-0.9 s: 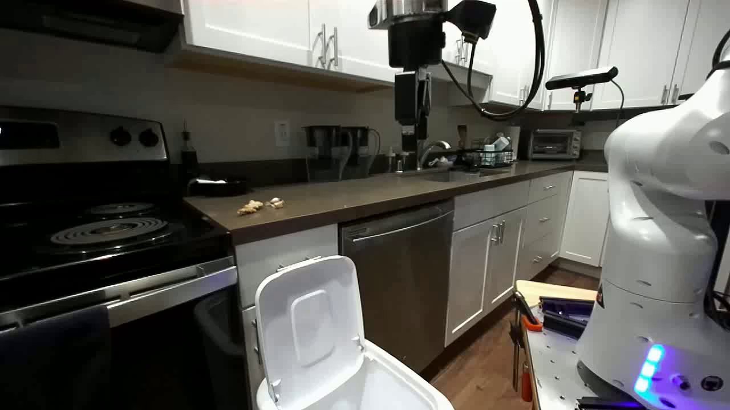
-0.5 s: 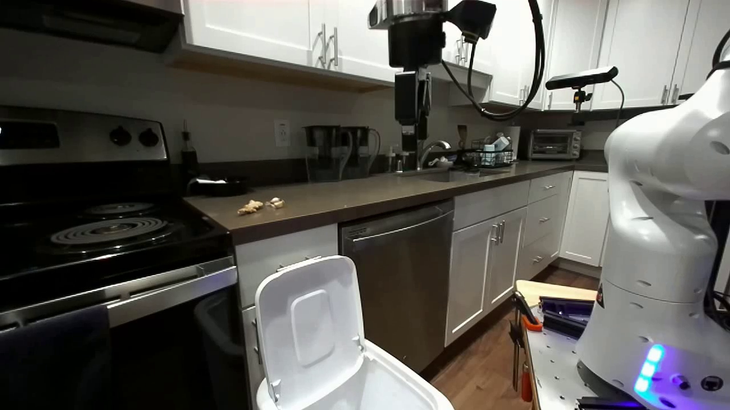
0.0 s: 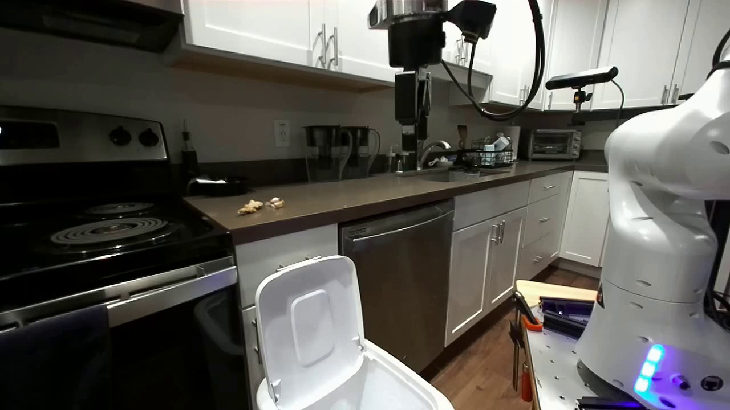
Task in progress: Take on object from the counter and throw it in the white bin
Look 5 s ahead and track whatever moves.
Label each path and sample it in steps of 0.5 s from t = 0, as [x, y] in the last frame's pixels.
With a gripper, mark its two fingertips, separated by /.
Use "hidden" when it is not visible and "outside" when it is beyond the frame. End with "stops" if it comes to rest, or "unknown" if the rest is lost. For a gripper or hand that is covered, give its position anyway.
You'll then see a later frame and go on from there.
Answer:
gripper: [421, 140]/[410, 150] [405, 117]/[392, 126] [367, 78]/[349, 84] [332, 67]/[312, 72] [316, 78]/[296, 84] [308, 87]/[286, 93] [308, 113]/[285, 120] [302, 121]/[277, 125] [295, 134]/[270, 139] [283, 150]/[259, 156] [282, 159]/[258, 166]

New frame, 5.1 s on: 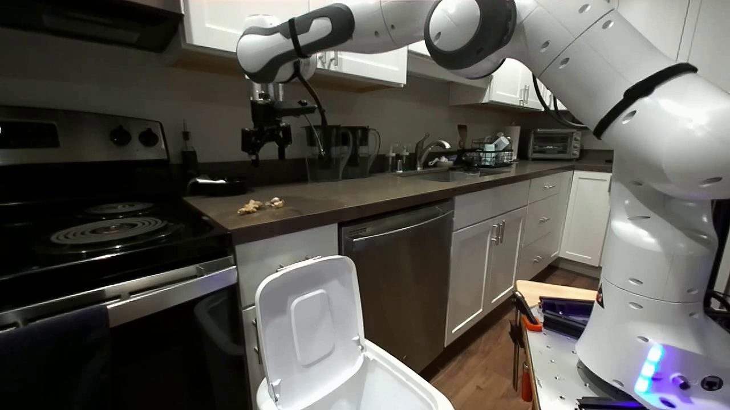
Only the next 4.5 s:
small beige food scrap: [276, 205] [276, 205] [276, 205] [276, 205] [276, 205] [276, 205] [275, 206] [287, 210] [308, 215] [328, 221]
gripper: [282, 160]/[257, 167] [282, 182]/[259, 190] [285, 197]/[272, 202] [287, 202]/[269, 207] [280, 206]/[271, 209] [279, 208]/[275, 209] [280, 209]/[276, 211] [272, 210]/[267, 211] [280, 221]/[275, 222] [323, 227]/[318, 229]

